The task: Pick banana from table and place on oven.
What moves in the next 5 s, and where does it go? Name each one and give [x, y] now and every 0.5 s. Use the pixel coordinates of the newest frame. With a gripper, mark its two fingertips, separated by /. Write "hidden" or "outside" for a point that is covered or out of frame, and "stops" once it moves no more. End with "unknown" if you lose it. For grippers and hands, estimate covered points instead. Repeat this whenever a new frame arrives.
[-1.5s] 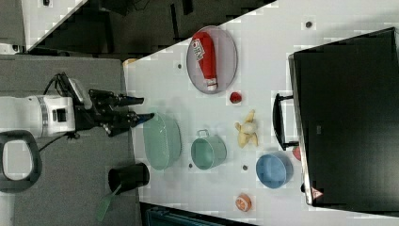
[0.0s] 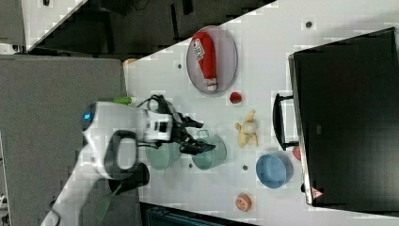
yellow peeled toy banana: [247, 130] [247, 130] [251, 135] [255, 140] [254, 136] [257, 134] [260, 133] stops
black robot gripper: [203, 125]/[216, 147] [213, 116]/[228, 135] [229, 122]/[240, 140] [244, 134]/[250, 149] [238, 134]/[238, 141] [195, 132]/[196, 138] [152, 129]/[154, 134] [203, 135]/[209, 146] [263, 142]/[271, 159] [323, 149]/[334, 173] [279, 141]/[294, 167]

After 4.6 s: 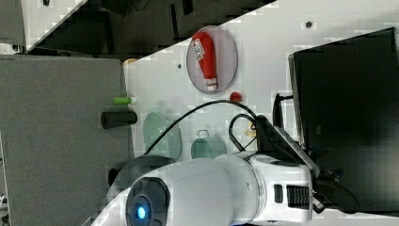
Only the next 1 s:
black robot gripper: [330, 150]/[342, 174] [272, 140]/[288, 166] [213, 130]/[234, 157]

